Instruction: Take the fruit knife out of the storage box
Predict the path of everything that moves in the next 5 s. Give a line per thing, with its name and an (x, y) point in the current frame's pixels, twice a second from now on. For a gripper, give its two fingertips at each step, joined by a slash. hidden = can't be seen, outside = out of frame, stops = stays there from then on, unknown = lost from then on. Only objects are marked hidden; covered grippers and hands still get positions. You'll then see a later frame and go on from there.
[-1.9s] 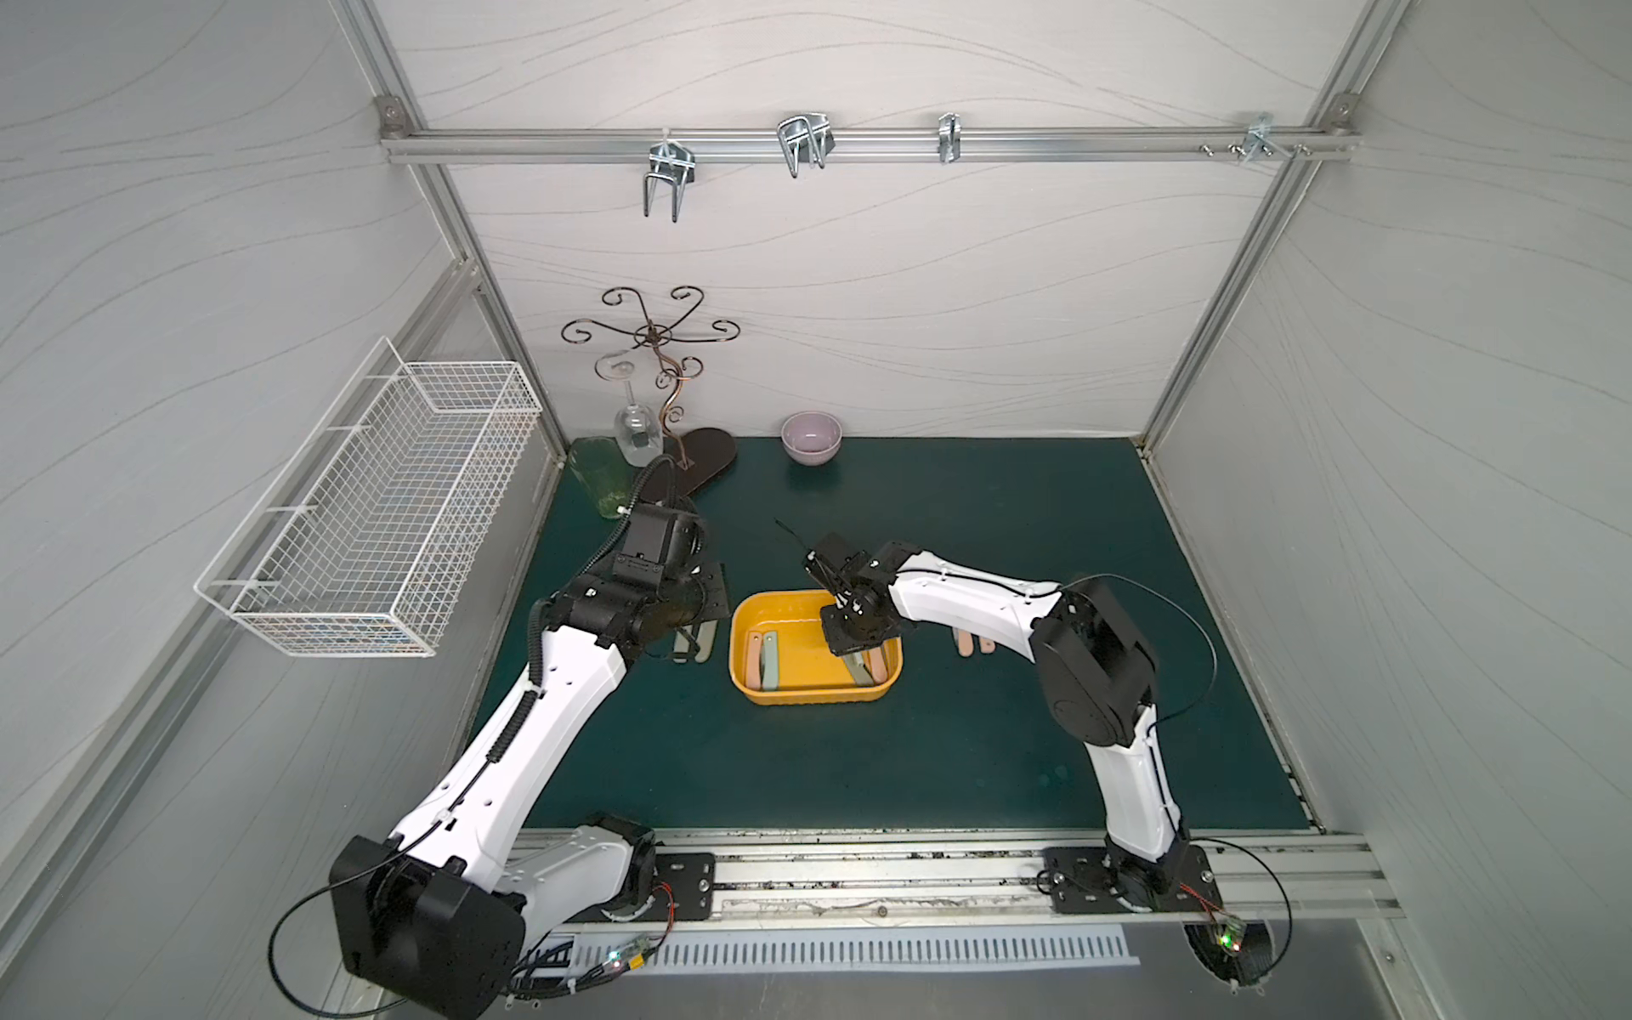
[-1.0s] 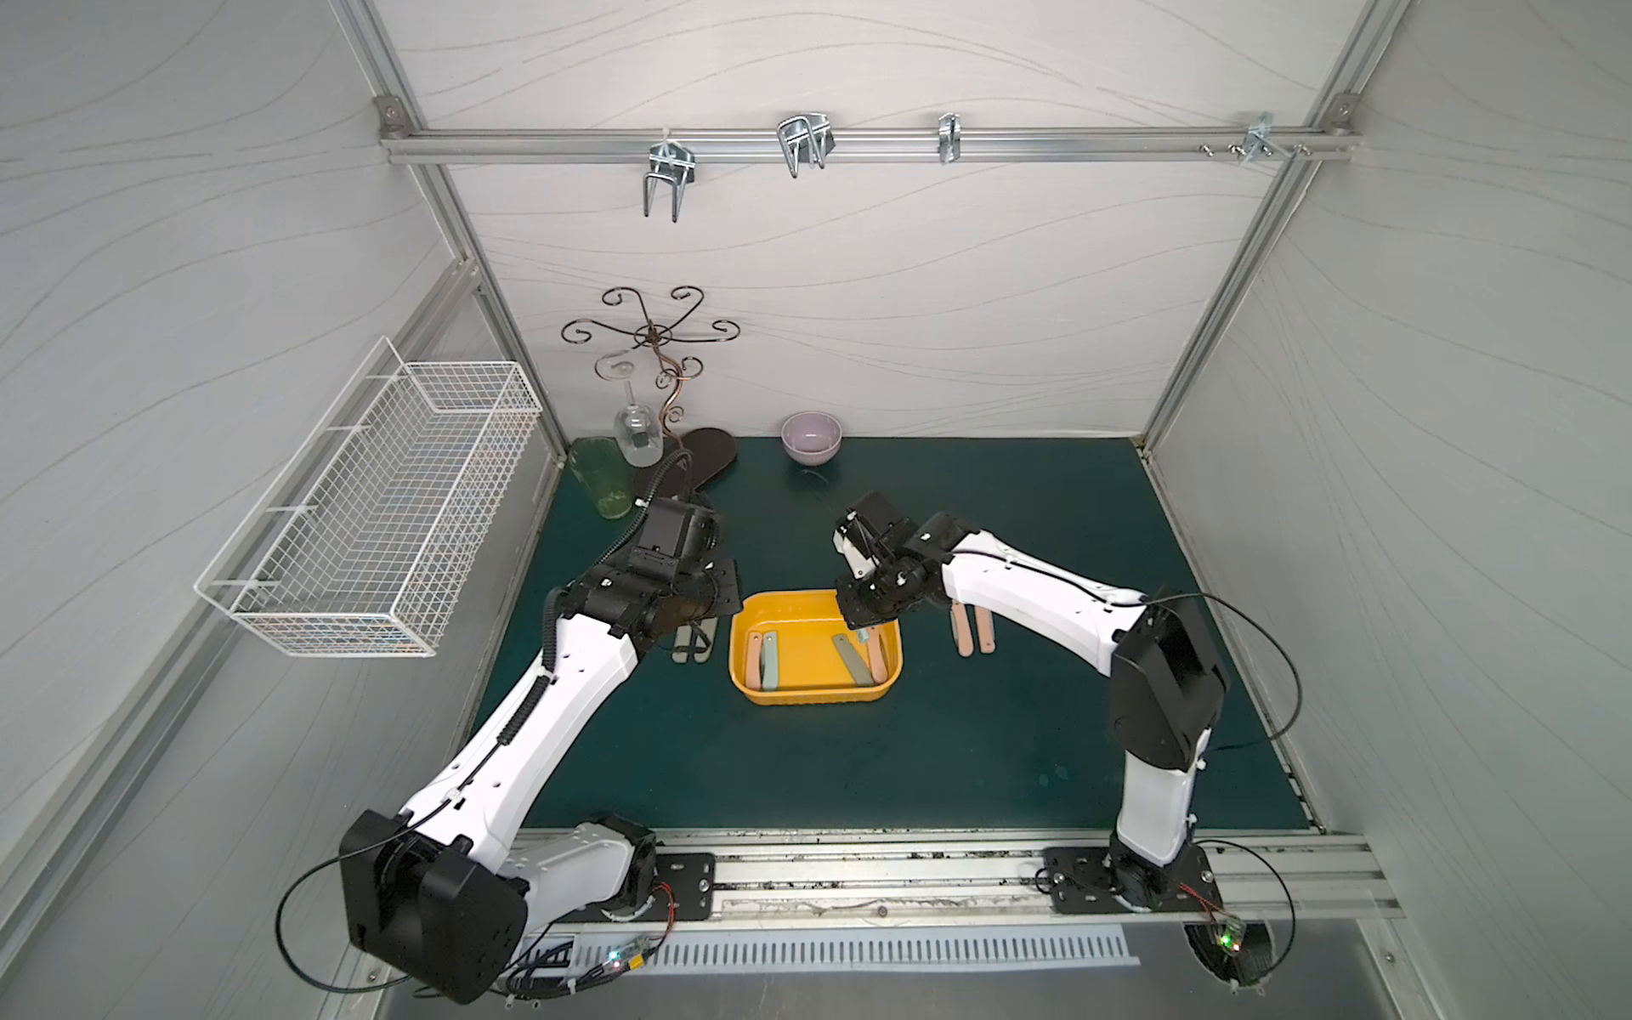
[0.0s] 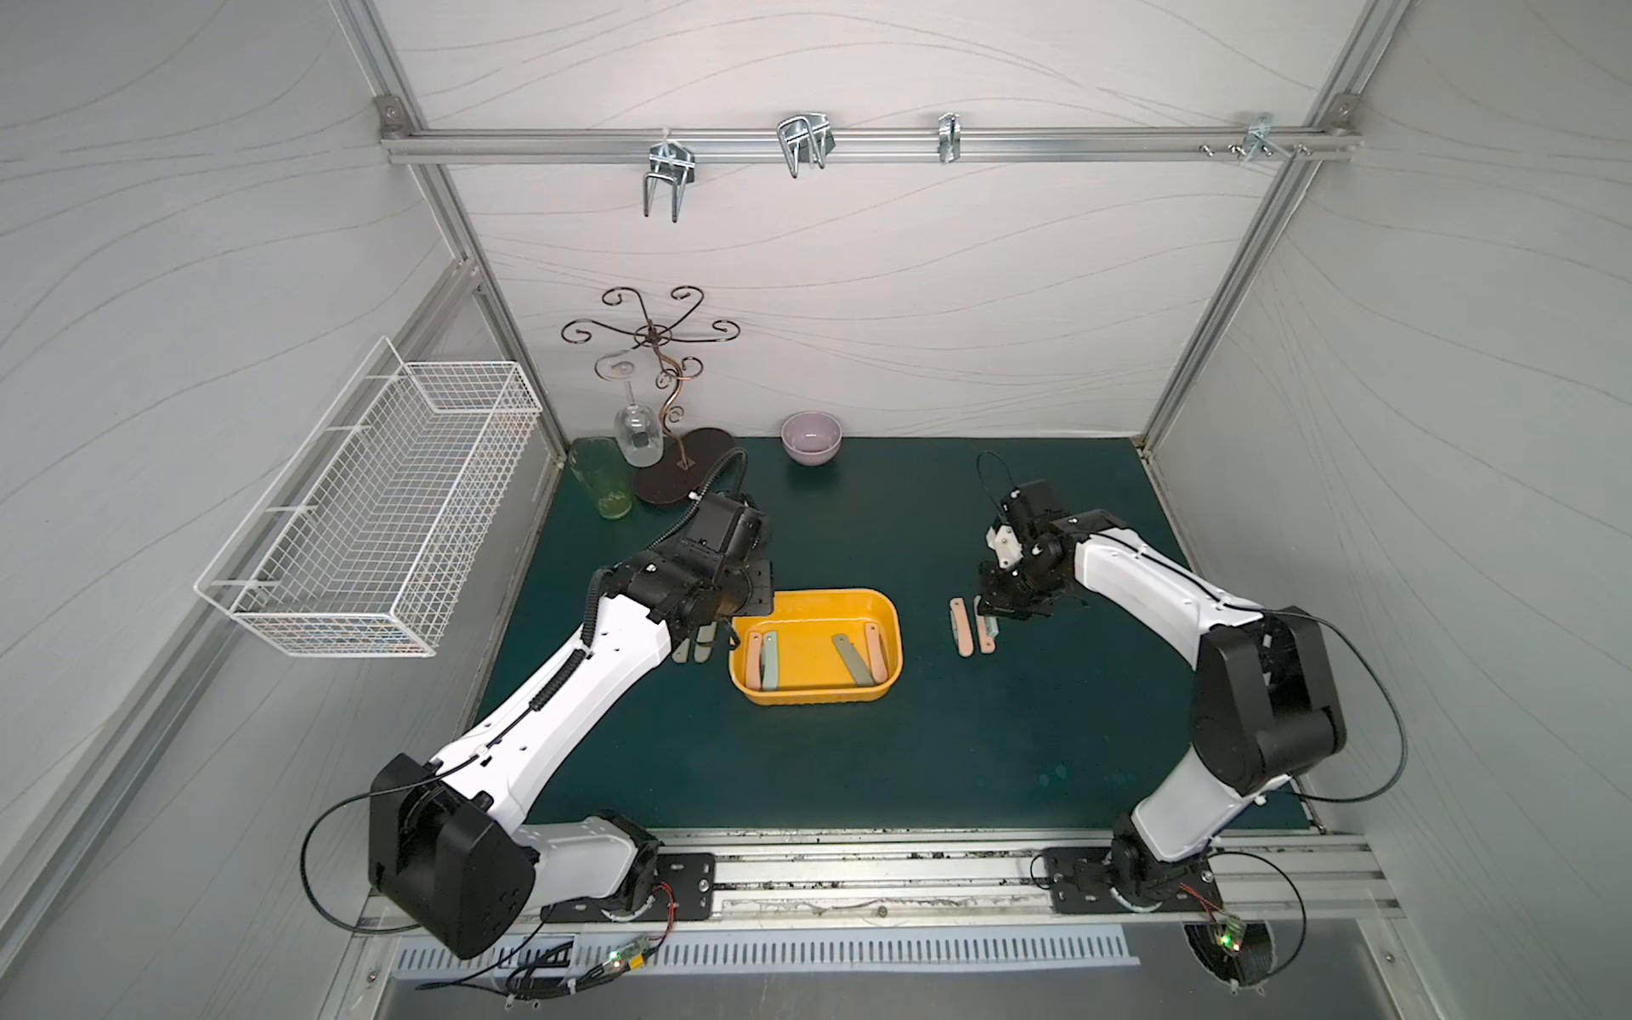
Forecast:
mint green fruit knife: (987, 604) (1004, 613) (1012, 619) (1010, 617) (1007, 618) (1008, 620) (1017, 620) stops
robot's right gripper: (979, 611)/(985, 613) (997, 618)/(1003, 619) (1003, 625)/(1009, 627) (1001, 622)/(1007, 623) (1000, 622)/(1009, 624) (1000, 620)/(1016, 623) (1014, 618)/(1021, 620) (1012, 619)/(1018, 620) (1002, 620)/(1007, 622) (1003, 624)/(1017, 627) (999, 623)/(1038, 629)

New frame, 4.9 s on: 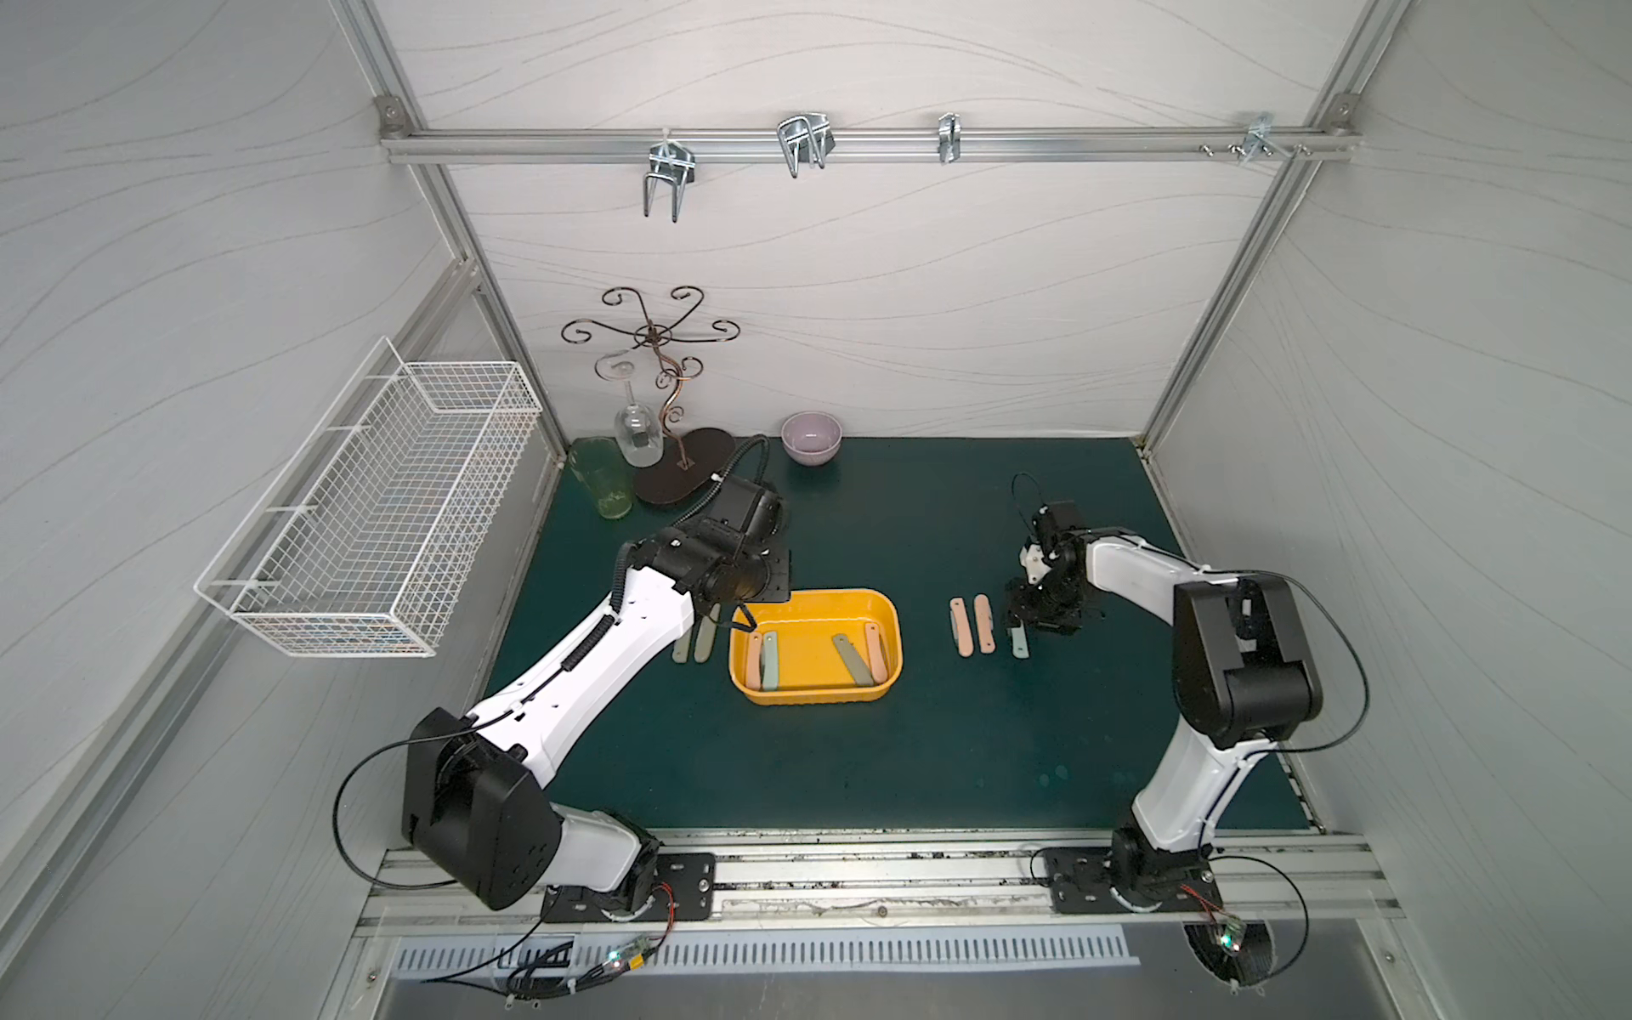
olive green fruit knife: (852, 660) (852, 660) (852, 660) (852, 660) (846, 660) (836, 660) (829, 659) (811, 645) (737, 617) (672, 611) (656, 624)
robot's left gripper: (762, 577)/(785, 577) (789, 595)/(814, 597) (823, 647)/(850, 648) (832, 651)/(860, 649) (835, 653)/(861, 653) (833, 648)/(850, 650) (835, 644)/(846, 645) (831, 623)/(843, 625) (734, 582)/(746, 581) (665, 584)/(677, 584) (657, 613)/(668, 614)
robot's right gripper: (1002, 624)/(1034, 630) (966, 581)/(1024, 586) (940, 577)/(998, 578) stops

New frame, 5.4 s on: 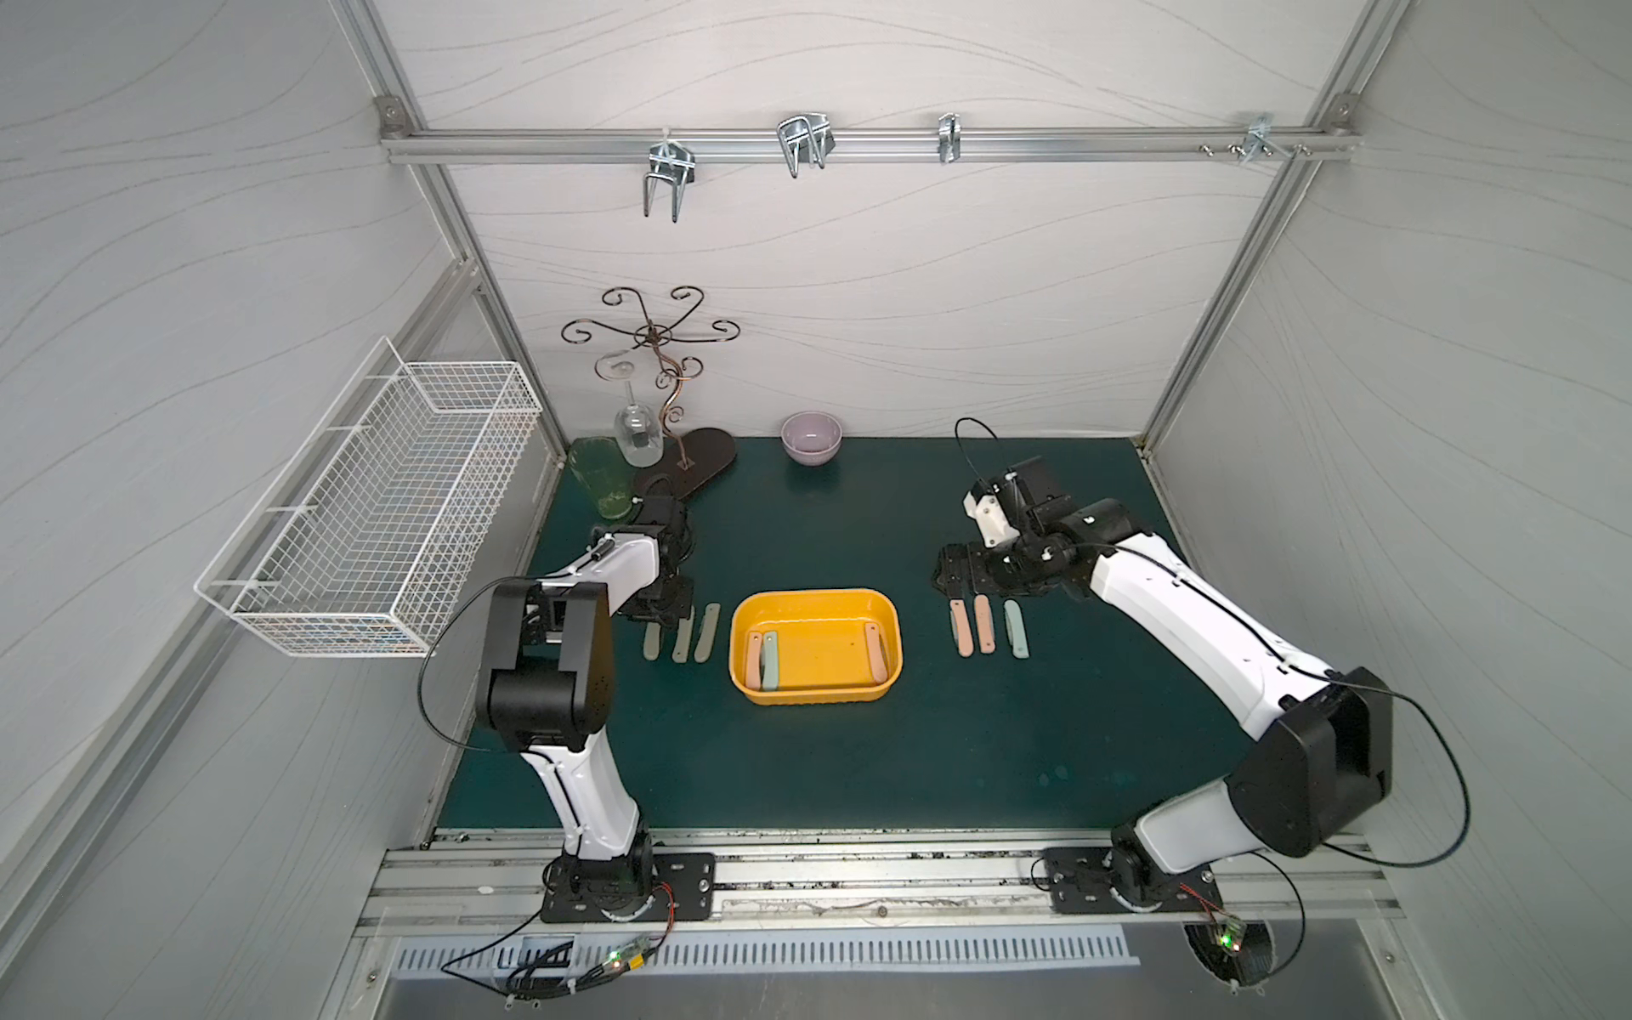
robot's left gripper: (653, 617)/(664, 617) (656, 613)/(667, 614) (651, 611)/(670, 612) (631, 555)/(656, 551) (673, 573)/(699, 569) (678, 585)/(703, 581) stops
robot's right gripper: (932, 584)/(990, 582) (926, 588)/(984, 585) (918, 590)/(976, 586) (880, 605)/(925, 595) (825, 659)/(860, 644) (841, 649)/(881, 636) (842, 649)/(883, 641) (837, 650)/(873, 646) (853, 649)/(871, 647) stops

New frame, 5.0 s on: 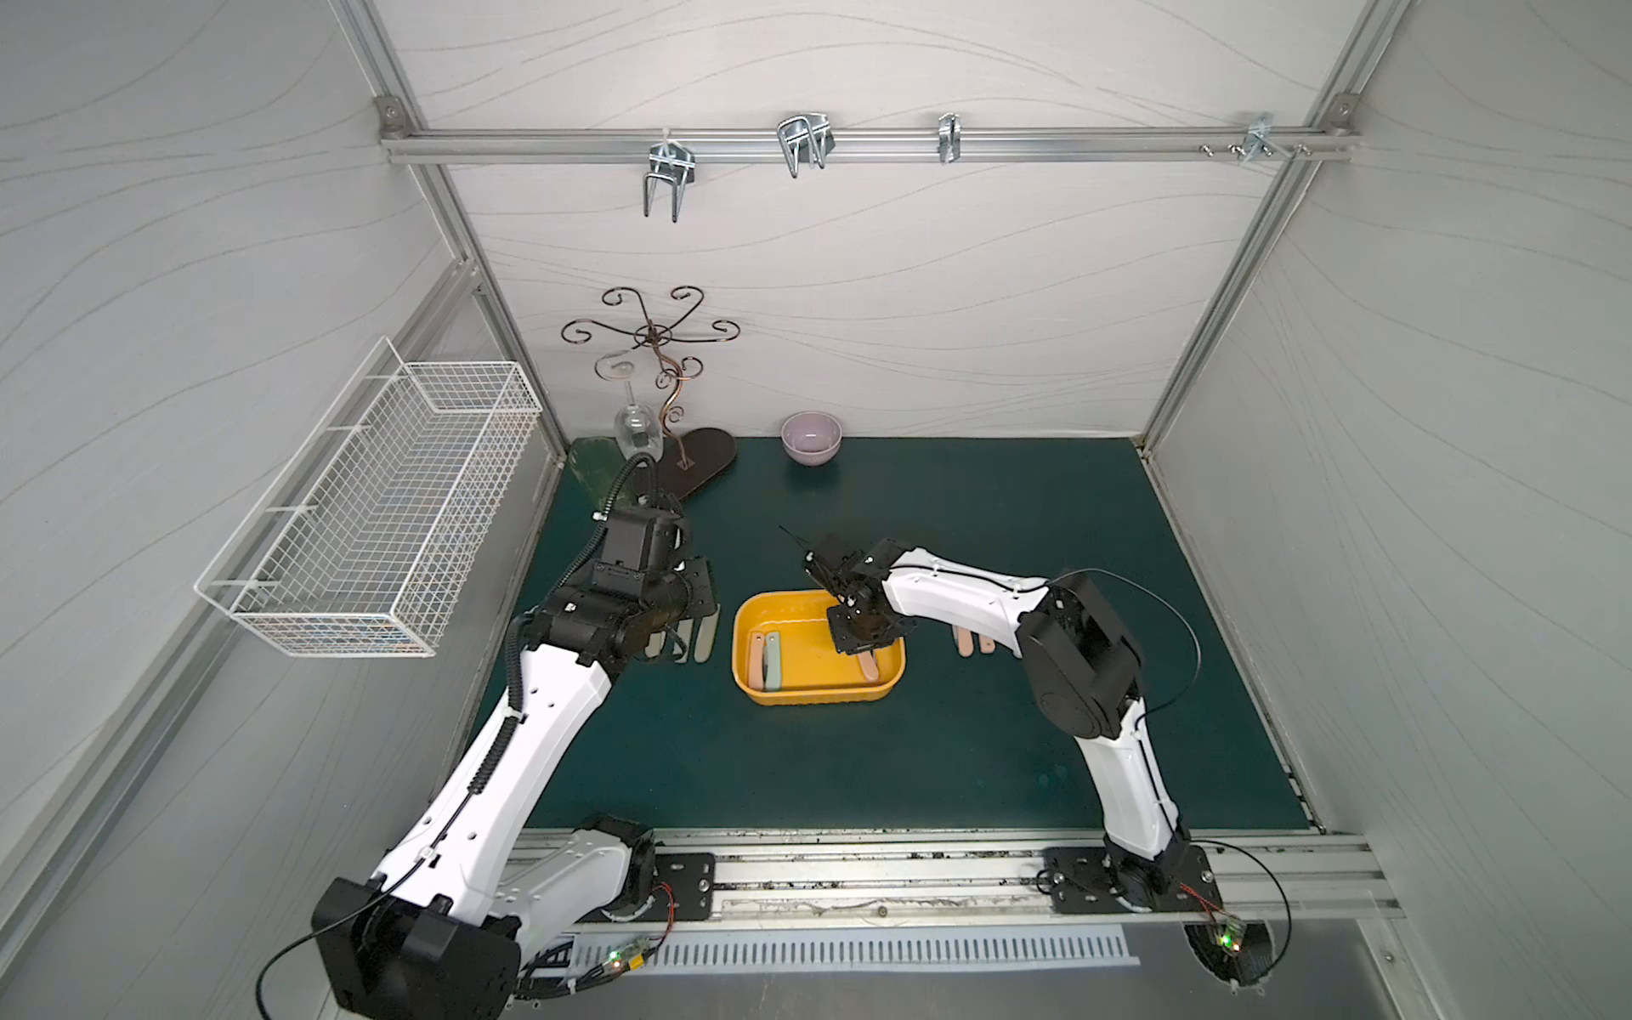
pink fruit knife: (864, 653) (870, 624) (932, 607) (1018, 602) (1042, 619) (1045, 627) (1045, 627) (1045, 627) (1045, 627) hidden (1045, 627)
robot's left gripper: (688, 581)/(713, 577) (692, 583)/(717, 579) (730, 590)/(754, 589) (770, 602)/(794, 603) (776, 602)/(800, 603) (776, 602)/(800, 604) (774, 606)/(799, 608) (769, 608)/(796, 610) (733, 624)/(764, 623) (701, 630)/(732, 625) (681, 641)/(713, 635)
robot's right gripper: (854, 644)/(868, 640) (841, 606)/(854, 602) (937, 578)/(951, 577) (1015, 585)/(1029, 587) (1036, 608)/(1051, 608) (1039, 618)/(1053, 618) (1032, 615)/(1058, 615) (995, 576)/(1048, 577) (855, 581)/(889, 572) (782, 640)/(811, 629) (761, 666)/(790, 652)

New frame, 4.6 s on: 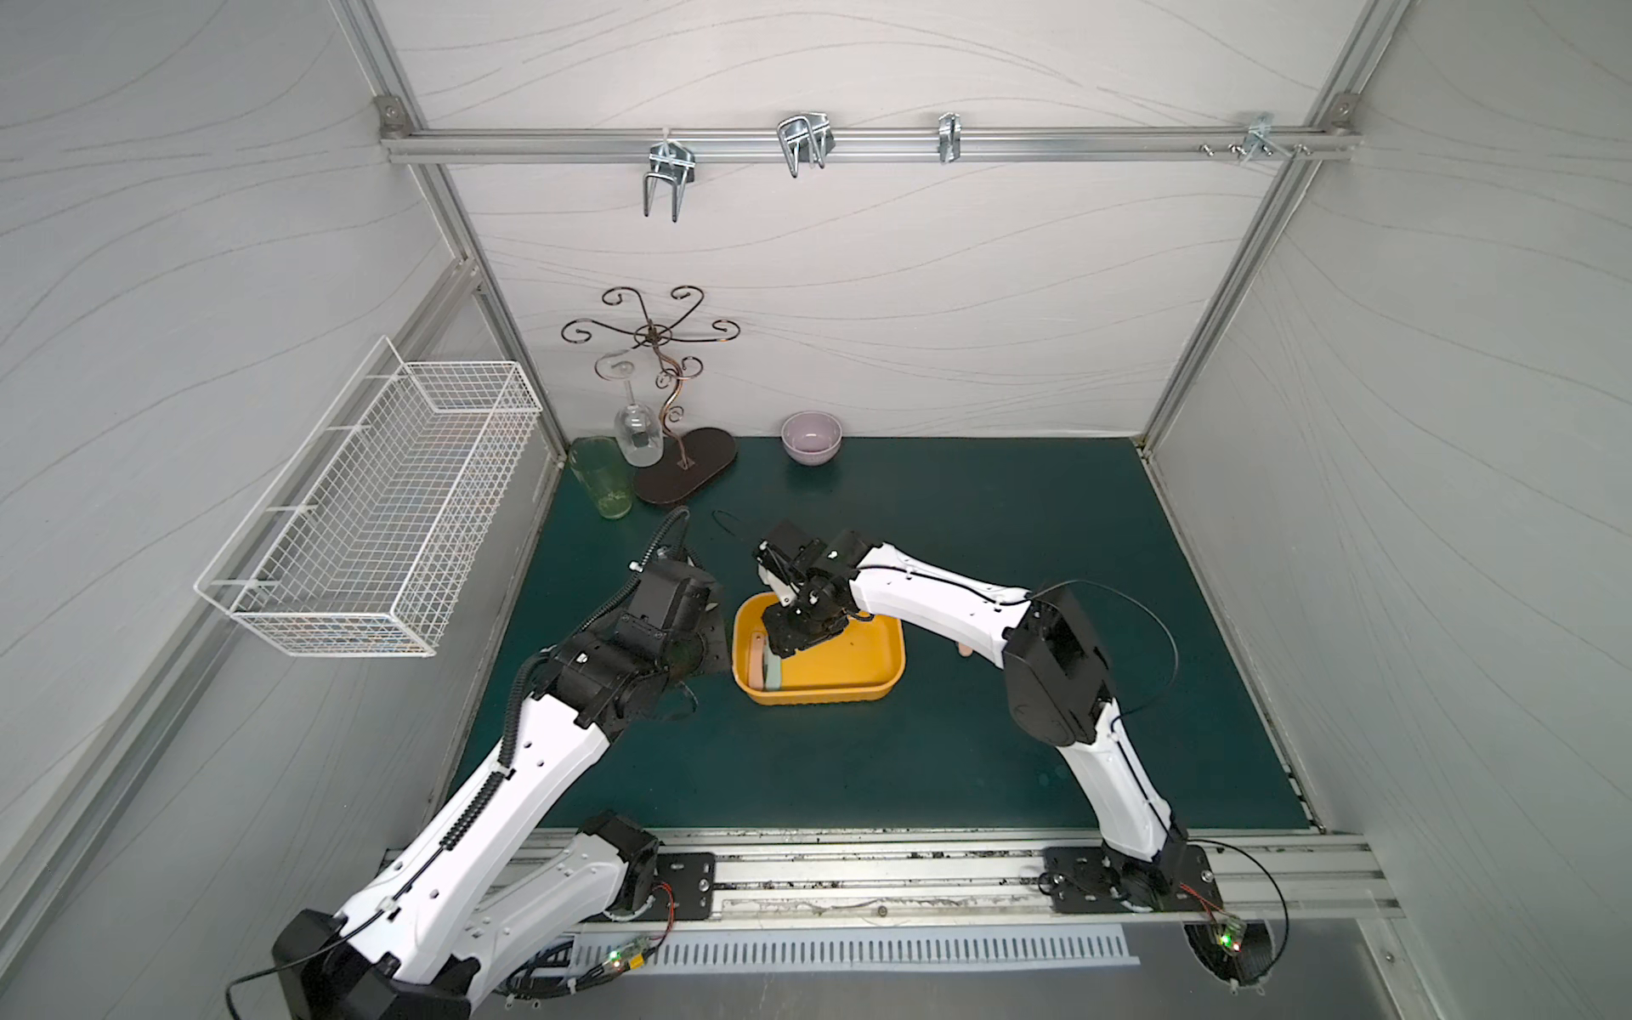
mint green fruit knife: (773, 660) (773, 660) (785, 660) (795, 662) (800, 652) (838, 618) (952, 596) (987, 603) (946, 621) (934, 629) (933, 630)
robot's right gripper: (772, 651)/(801, 638) (762, 664)/(789, 650) (773, 659)/(792, 649) (783, 657)/(795, 650) (786, 646)/(798, 639) (811, 609)/(824, 603) (945, 582)/(959, 580) (972, 600)/(985, 598) (930, 621)/(944, 621) stops

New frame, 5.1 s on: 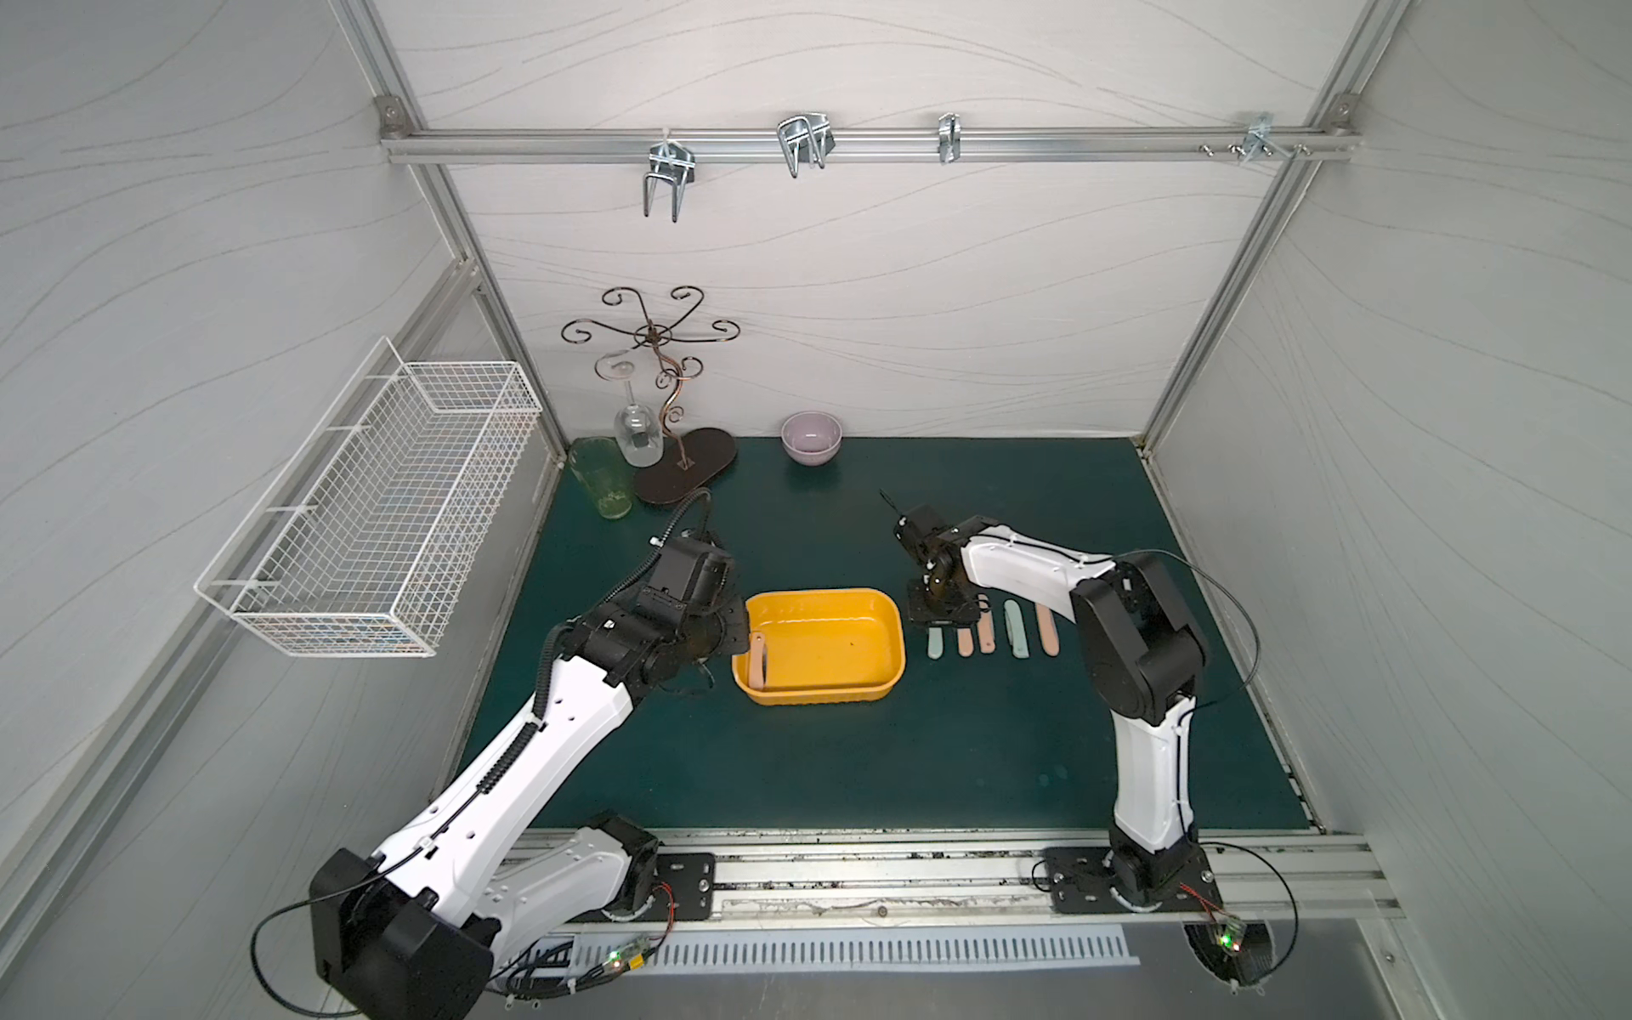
robot's left gripper: (717, 621)/(746, 617) (728, 630)/(764, 627) (754, 654)/(786, 656) (763, 652)/(794, 655) (754, 656)/(785, 657) (762, 657)/(792, 655) (778, 652)/(806, 650) (782, 644)/(813, 642) (779, 654)/(811, 654) stops
robot's right gripper: (922, 624)/(947, 624) (908, 576)/(966, 576) (904, 572)/(965, 572) (910, 577)/(970, 577) (921, 576)/(981, 578) stops

